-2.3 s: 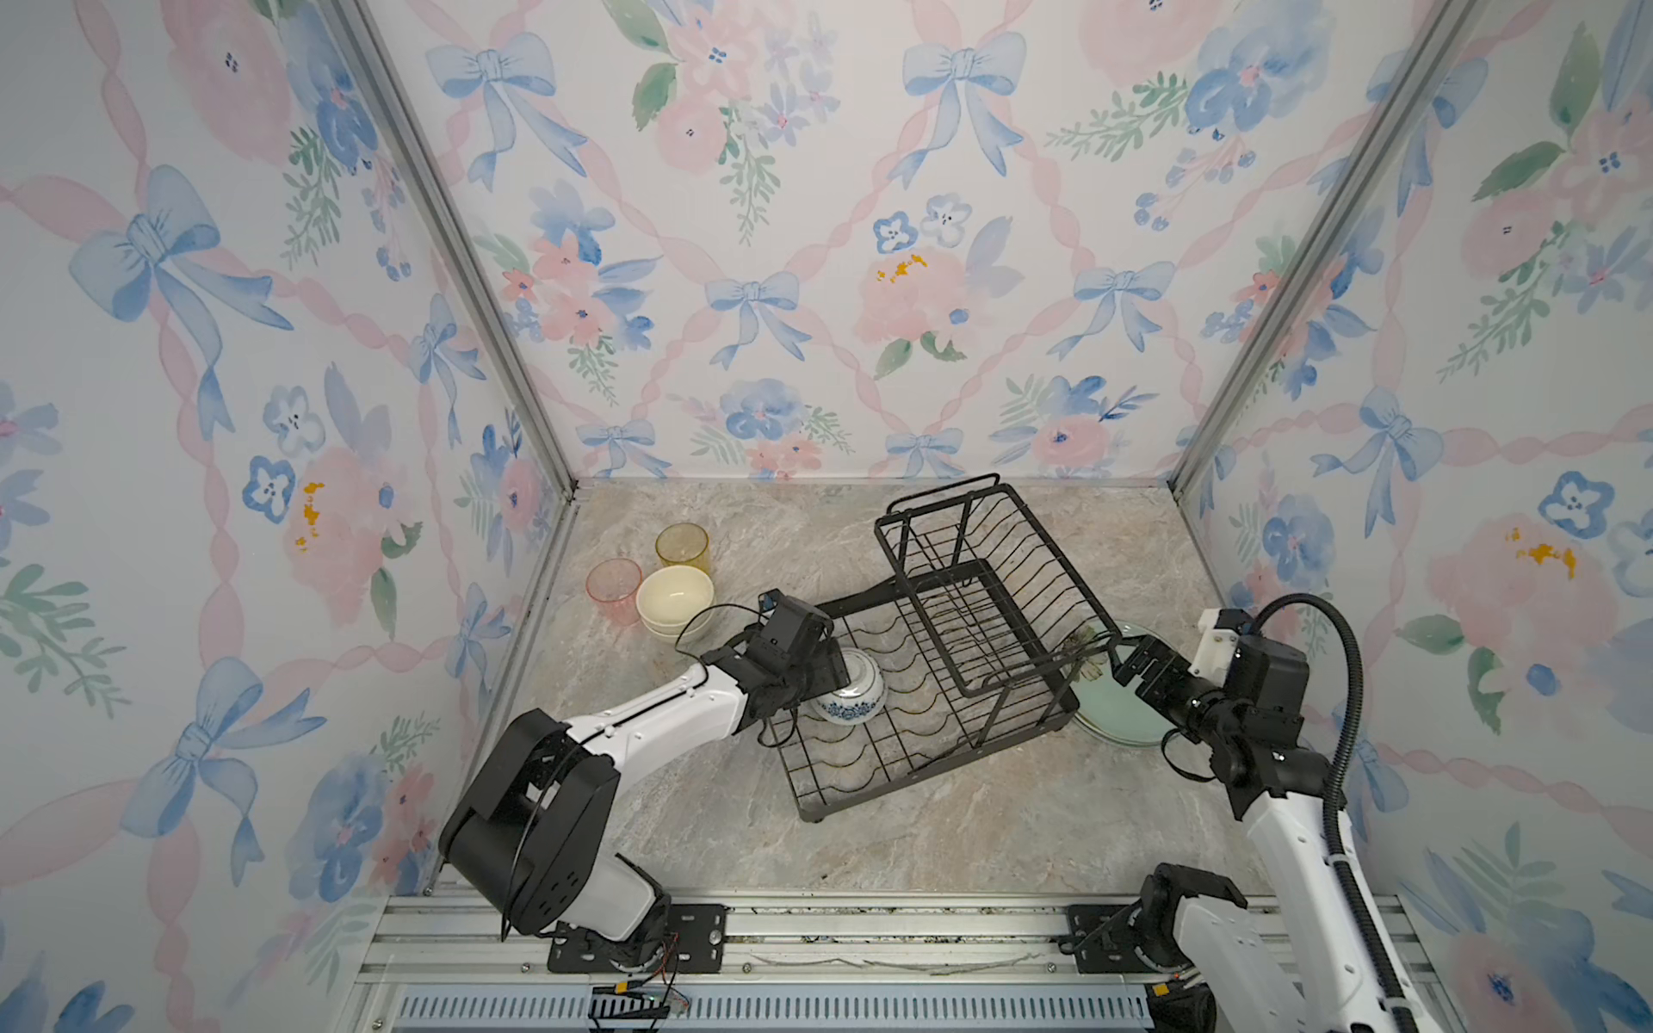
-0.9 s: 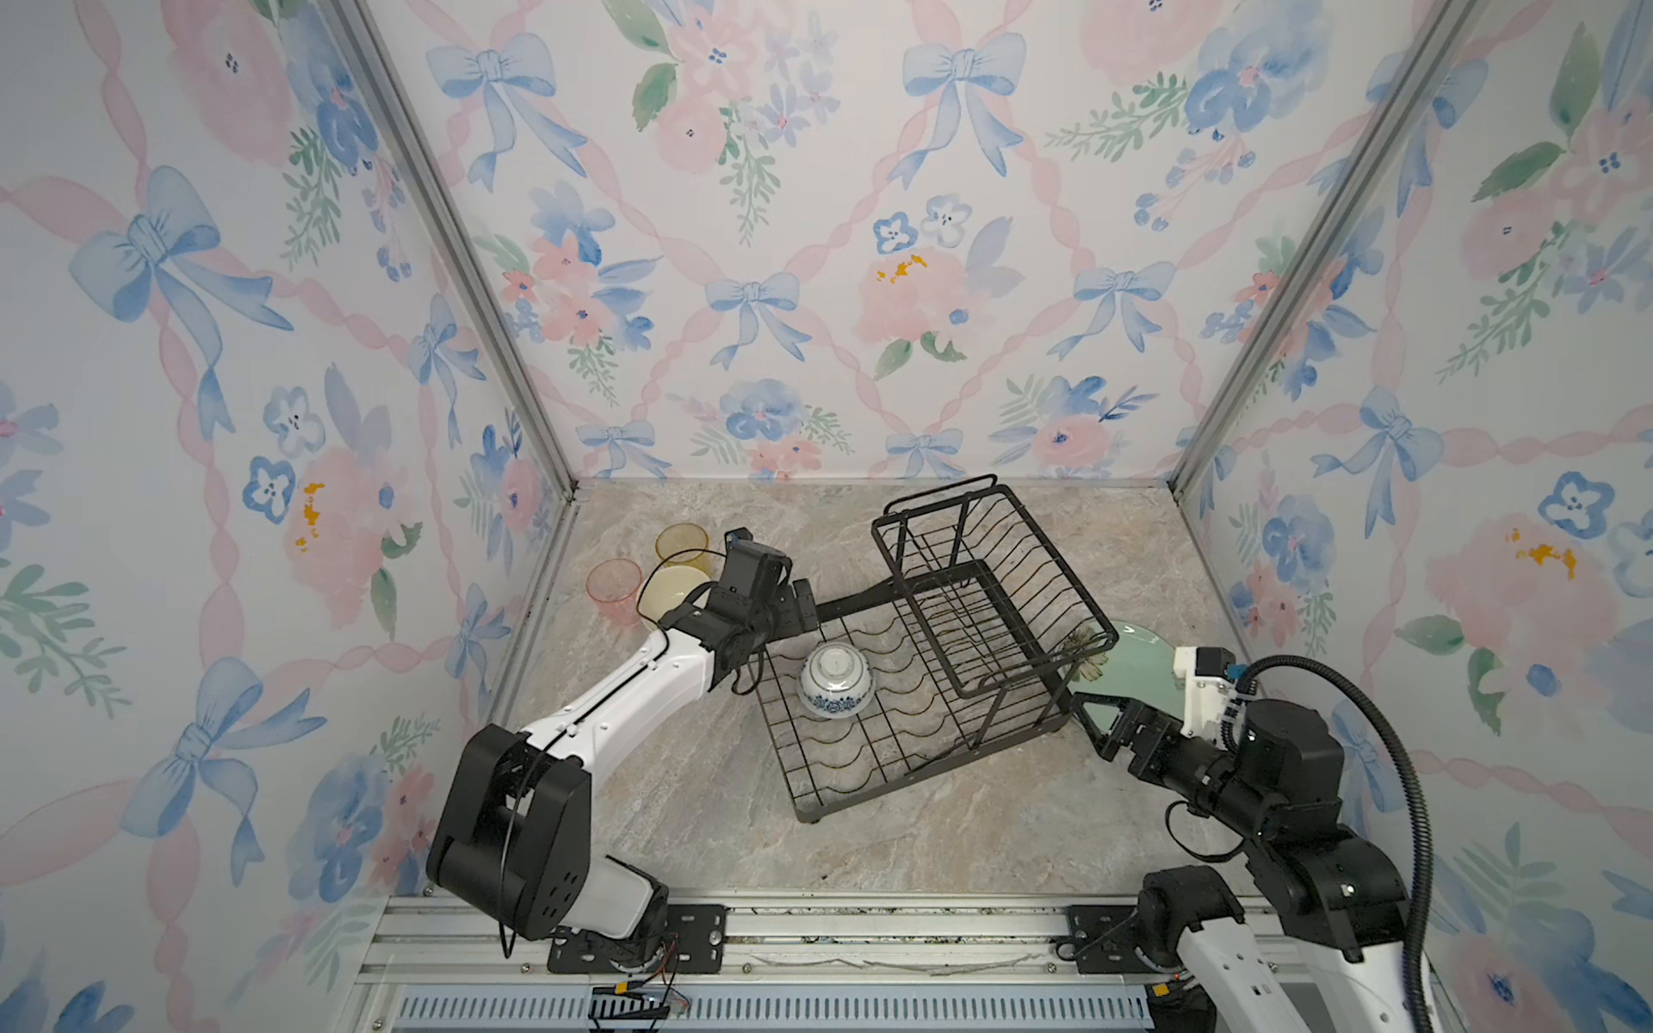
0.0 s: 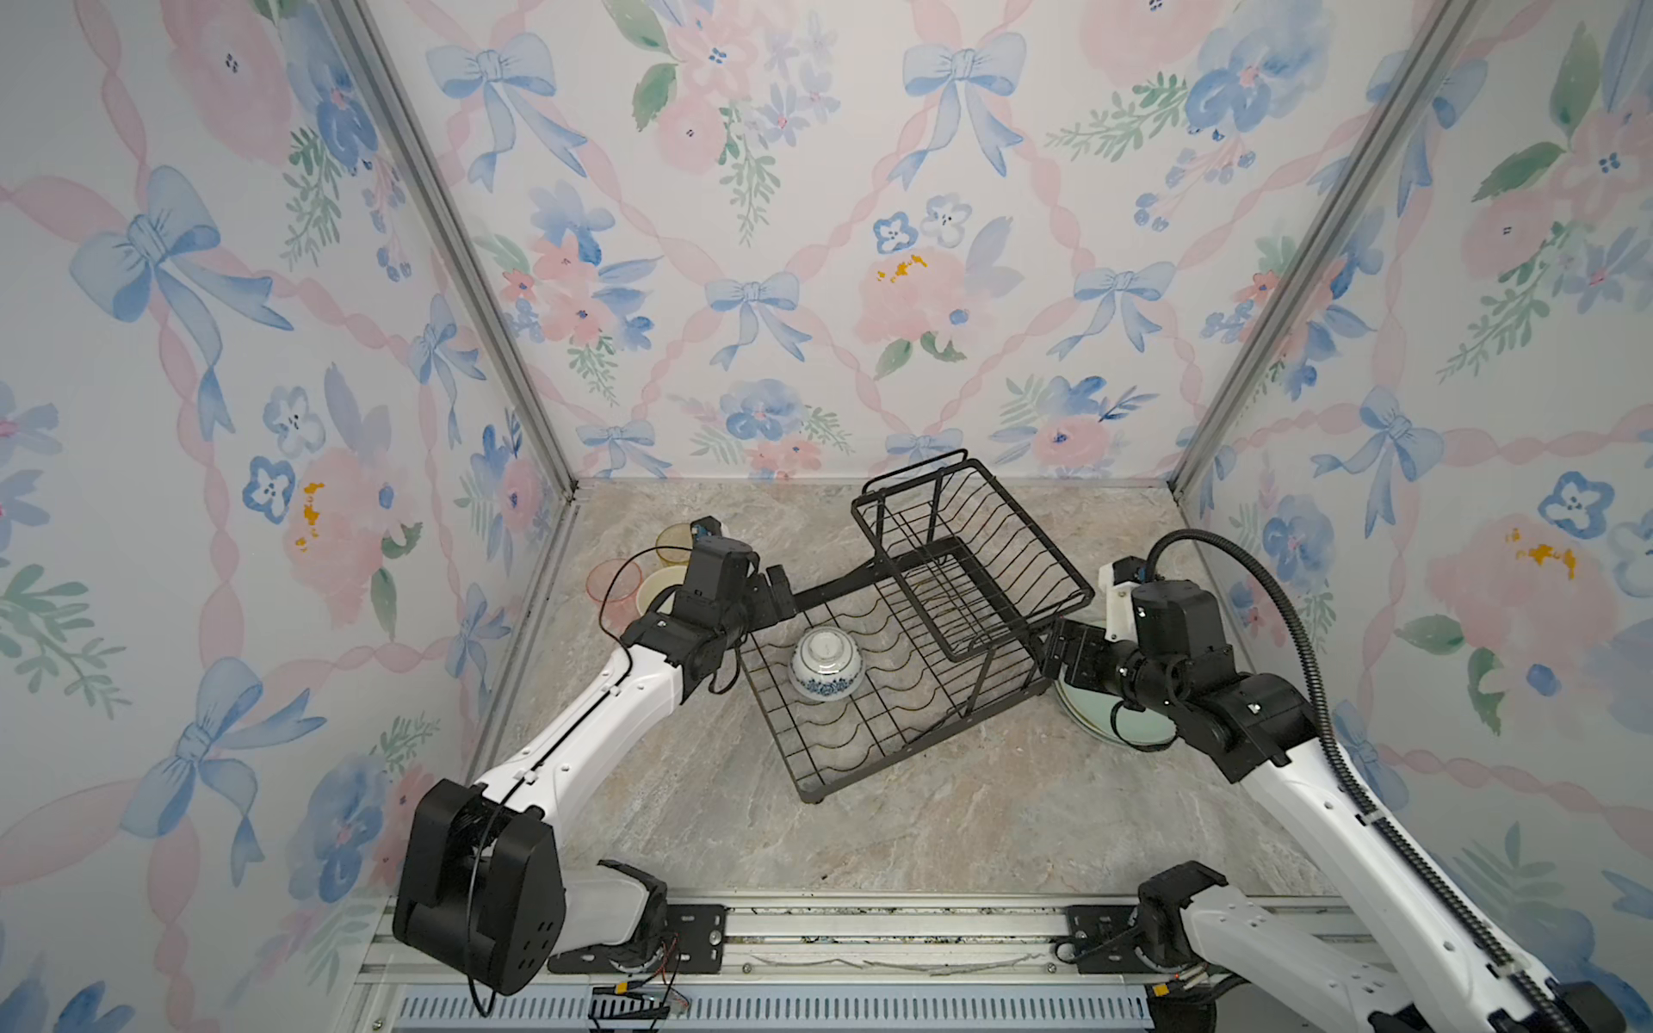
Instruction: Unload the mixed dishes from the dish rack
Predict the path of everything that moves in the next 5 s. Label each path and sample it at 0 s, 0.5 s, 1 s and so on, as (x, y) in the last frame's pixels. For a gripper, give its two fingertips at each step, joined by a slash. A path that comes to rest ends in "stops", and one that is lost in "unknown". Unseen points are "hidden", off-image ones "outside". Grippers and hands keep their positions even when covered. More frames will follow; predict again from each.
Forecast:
black wire dish rack: (917, 628) (913, 612) (909, 596) (907, 578) (907, 578) (907, 578) (907, 578) (909, 579) (917, 581) (925, 586) (931, 593)
blue and white patterned bowl: (826, 664) (826, 655) (829, 645) (832, 635) (832, 635) (832, 635) (832, 635) (835, 637) (842, 640) (850, 648) (861, 657)
robot's left gripper: (726, 603)/(787, 583) (727, 608)/(788, 588) (727, 607)/(788, 587) (743, 592)/(802, 574) (748, 567)/(795, 555) (753, 582)/(790, 574) (765, 589)/(795, 584) (767, 589)/(789, 585) (778, 594)/(794, 591) (786, 604)/(800, 601) (793, 614)/(807, 611)
robot's right gripper: (1030, 635)/(1086, 648) (1050, 599)/(1110, 611) (1046, 555)/(1105, 567) (1067, 519)/(1135, 532) (908, 664)/(967, 654) (850, 664)/(900, 670) (845, 659)/(890, 676) (832, 651)/(875, 671) (836, 653)/(878, 675) (846, 658)/(884, 678) (859, 636)/(908, 654)

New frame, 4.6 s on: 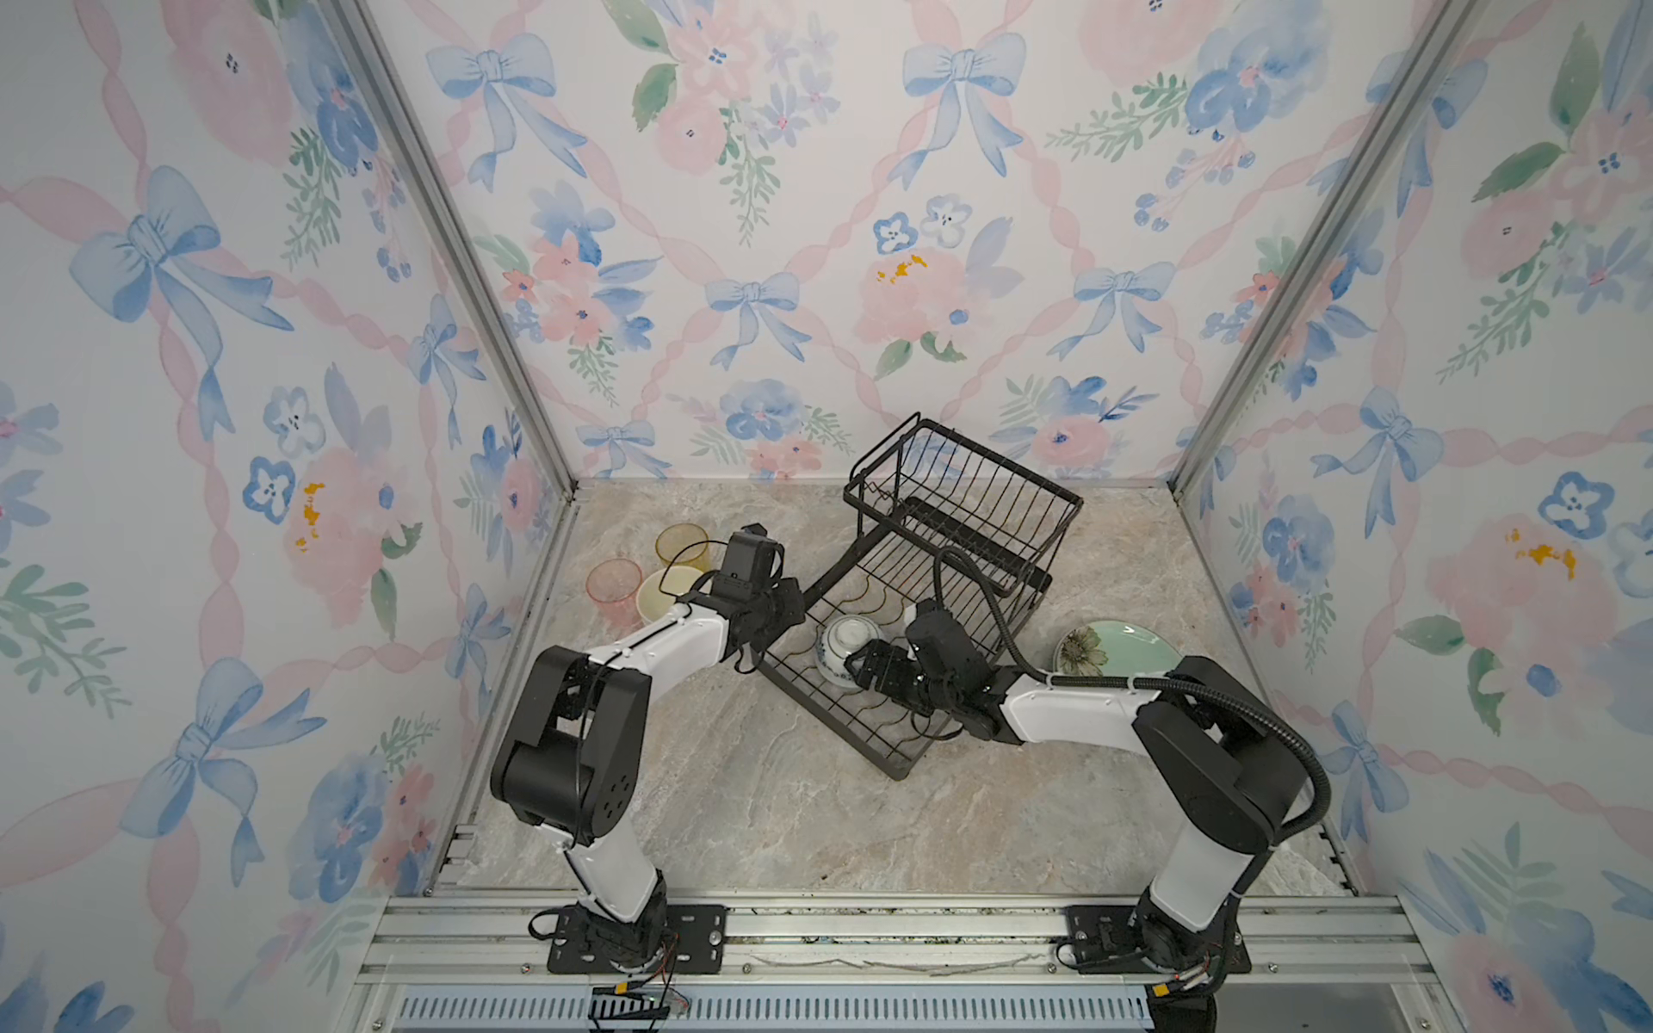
robot's left gripper: (787, 606)/(801, 603) (795, 618)/(809, 615) (796, 636)/(810, 632) stops

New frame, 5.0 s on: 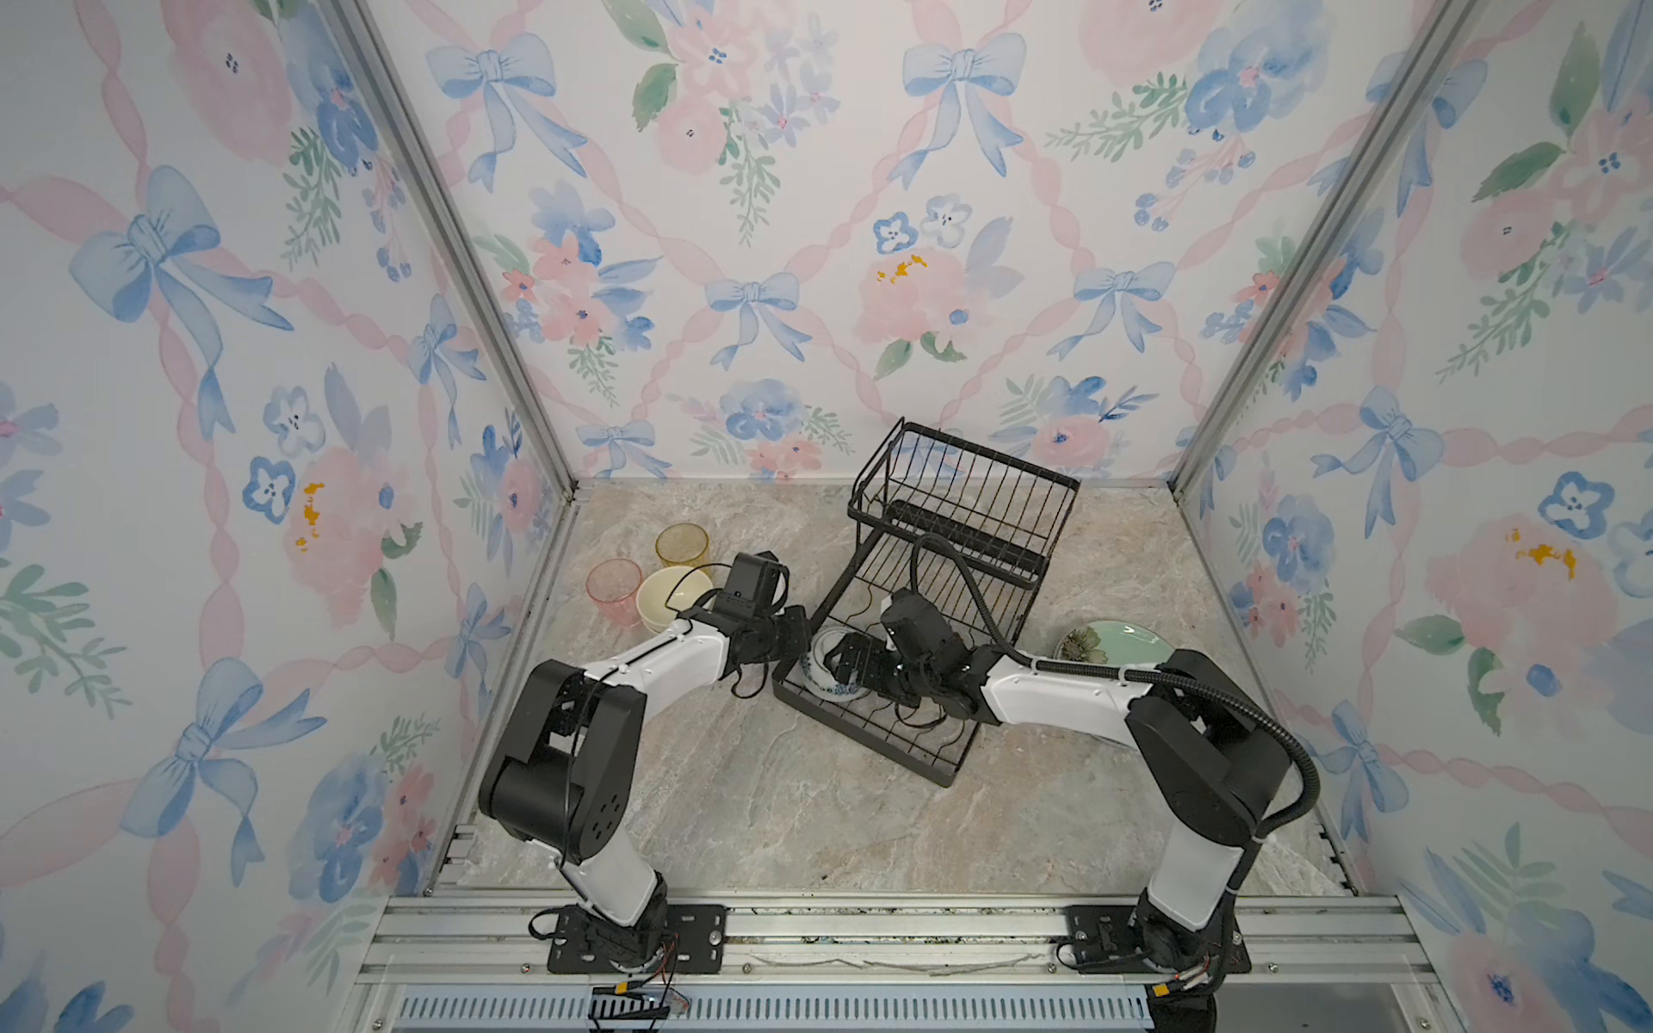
blue and white patterned bowl: (839, 666) (842, 666) (837, 661) (829, 643) (846, 630) (856, 625) (860, 625) (860, 625) (855, 623) (840, 627) (830, 648)
robot's left gripper: (800, 639)/(812, 637) (800, 640)/(812, 637) (796, 637)/(808, 634) (788, 631)/(800, 629) (792, 634)/(803, 632) (799, 640)/(809, 638) (795, 648)/(816, 643) (776, 645)/(830, 628) (756, 637)/(810, 615) (739, 640)/(793, 616) (739, 644)/(793, 620)
robot's right gripper: (824, 661)/(873, 679) (825, 654)/(875, 675) (818, 651)/(868, 673) (814, 639)/(855, 662) (819, 650)/(860, 664) (824, 658)/(869, 667) (826, 620)/(877, 625) (846, 640)/(899, 639) (848, 628)/(897, 628) (836, 622)/(880, 619) (816, 628)/(857, 624)

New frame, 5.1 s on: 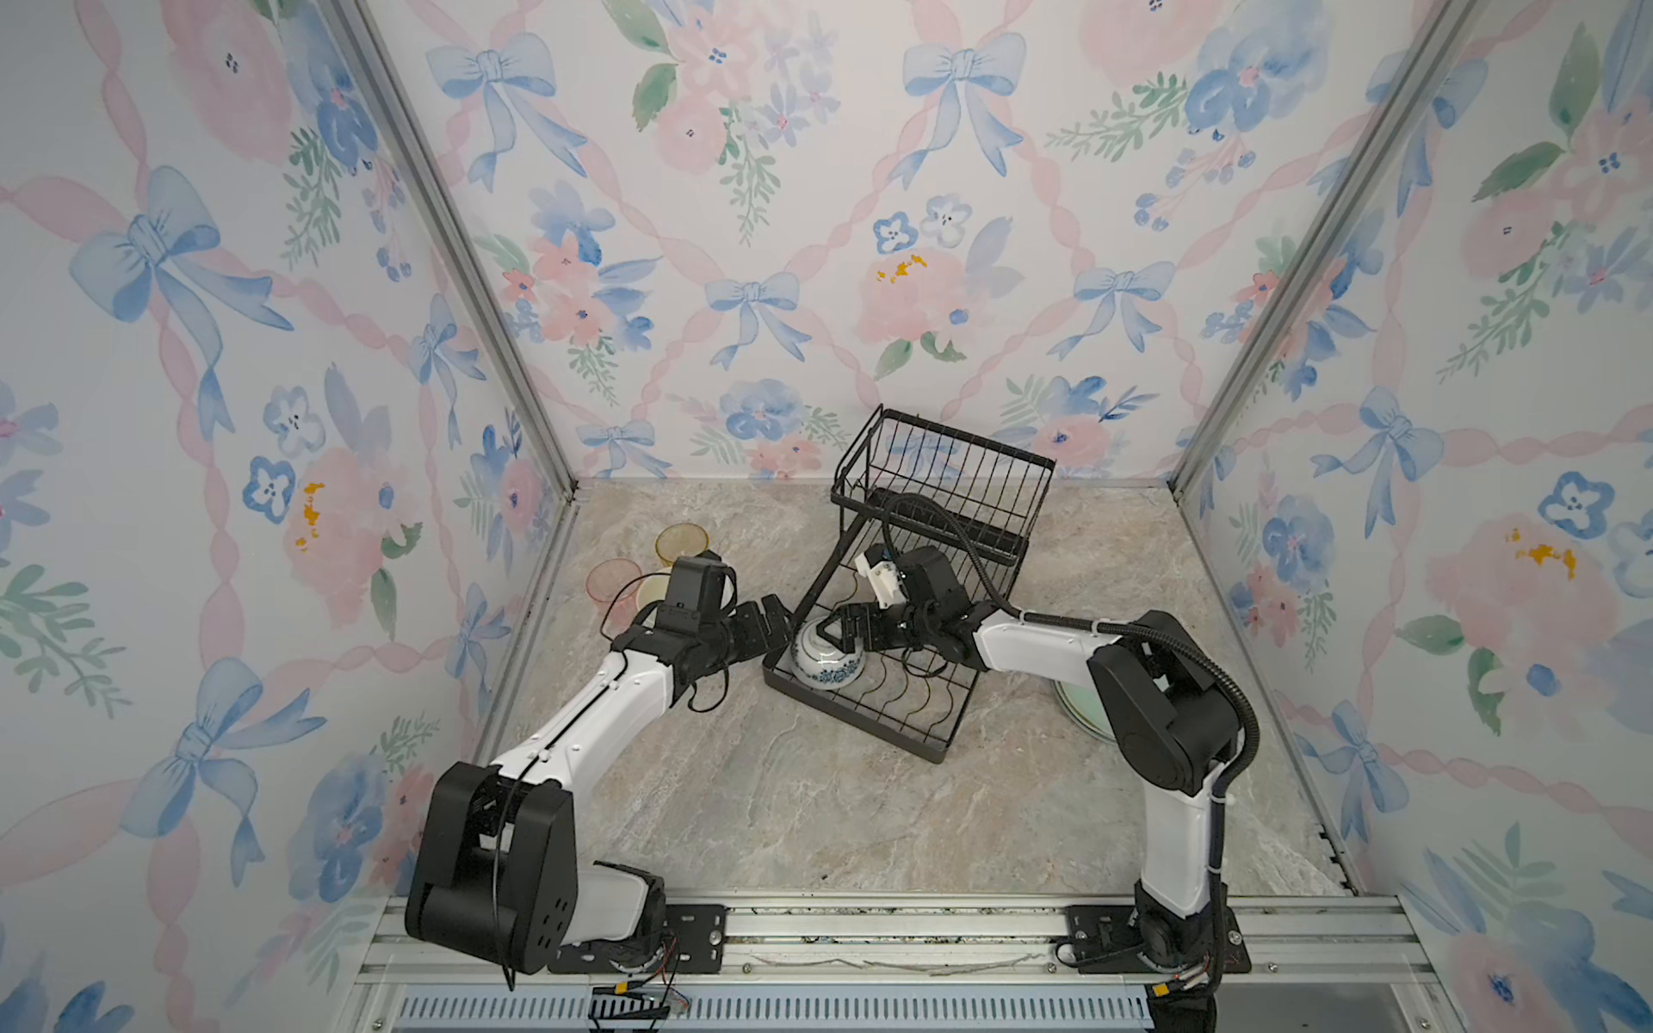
robot's right gripper: (819, 629)/(860, 625) (818, 642)/(862, 642) (819, 644)/(864, 650) (815, 641)/(857, 652) (814, 647)/(855, 660) (810, 649)/(850, 663) (802, 661)/(837, 674) (801, 654)/(830, 660) (804, 646)/(821, 652) (802, 632)/(811, 635) (803, 626)/(805, 627)

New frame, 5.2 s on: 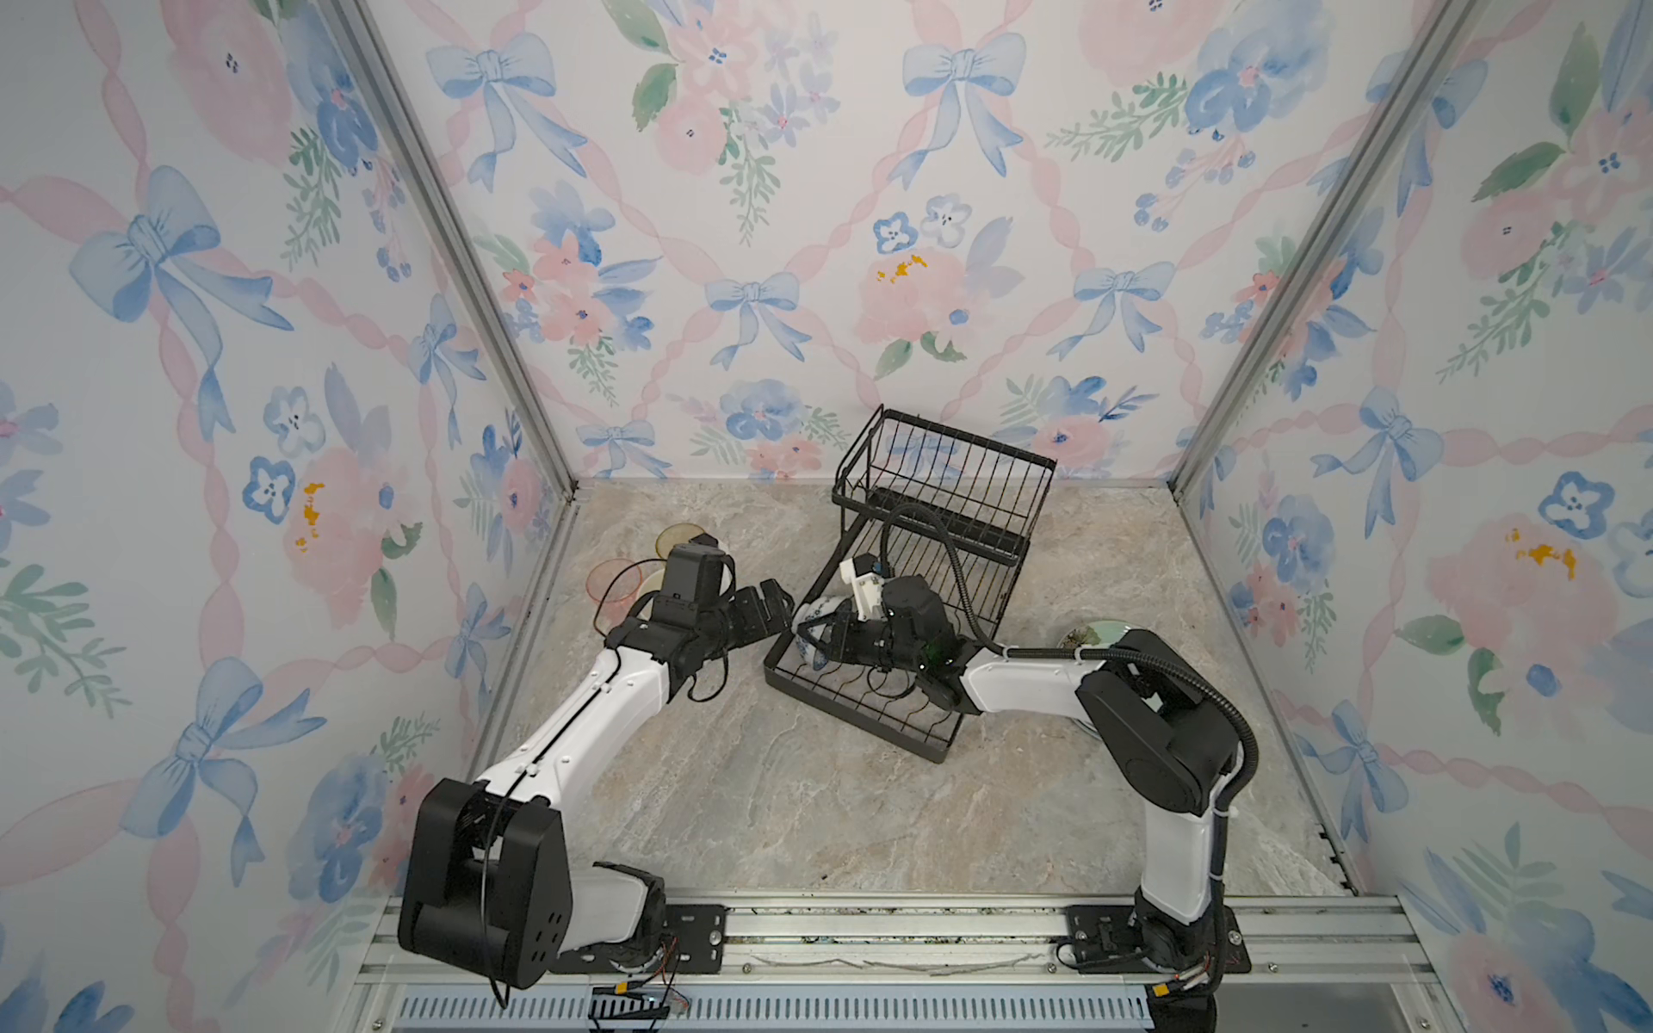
blue and white patterned bowl: (821, 633) (798, 635) (759, 618) (717, 606) (702, 614) (687, 607) (681, 606) (675, 601) stops
robot's left gripper: (736, 625)/(791, 602) (684, 602)/(739, 571) (627, 602)/(681, 560) (599, 599)/(654, 553) (593, 599)/(649, 552) (591, 598)/(650, 553) (583, 603)/(644, 559) (584, 606)/(647, 563) (592, 613)/(655, 573) (599, 658)/(661, 625) (608, 659)/(677, 645)
robot's right gripper: (798, 629)/(800, 630) (772, 638)/(776, 637) (743, 621)/(747, 620) (690, 640)/(693, 638) (688, 643)/(690, 639) (670, 627)/(672, 624) (666, 624)/(668, 620) (657, 648)/(681, 596) (713, 614)/(751, 559) (852, 599)/(915, 551) (1022, 619)/(1100, 606)

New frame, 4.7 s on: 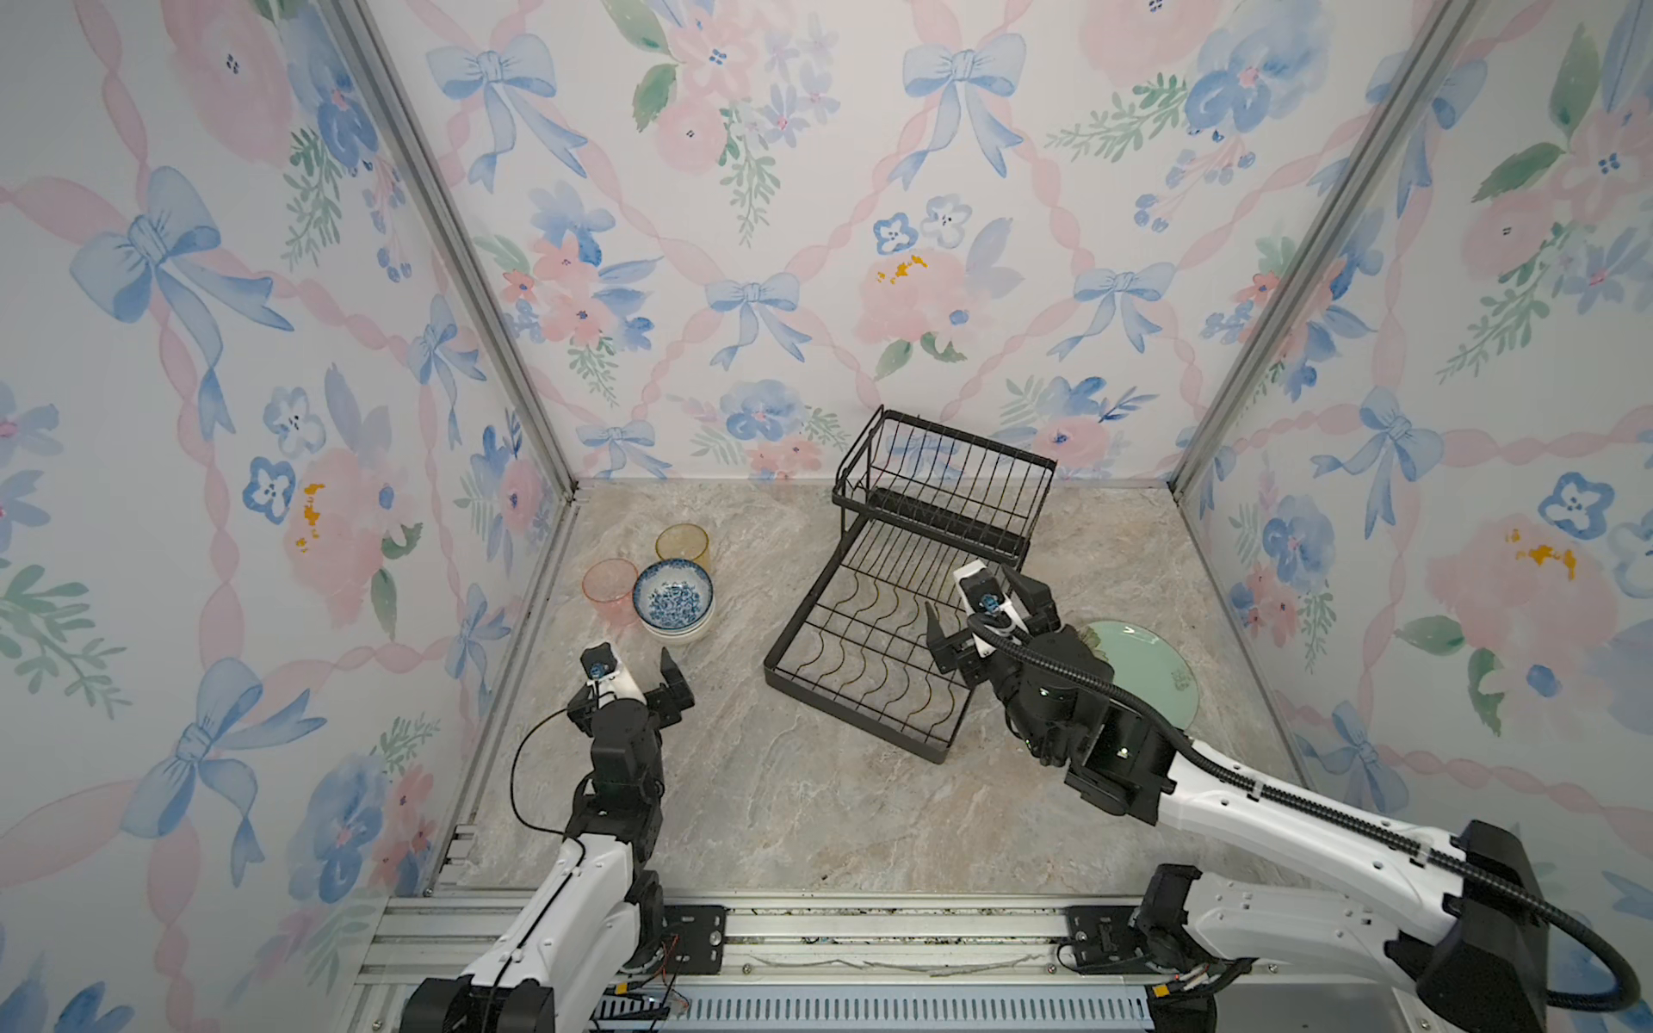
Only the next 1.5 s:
robot's left gripper: (599, 675)/(666, 651) (612, 653)/(681, 641) (620, 651)/(688, 642) (624, 644)/(693, 637)
robot's right gripper: (932, 603)/(1004, 568) (1097, 624)/(1176, 632) (1084, 631)/(1151, 639) (1071, 618)/(1135, 623)

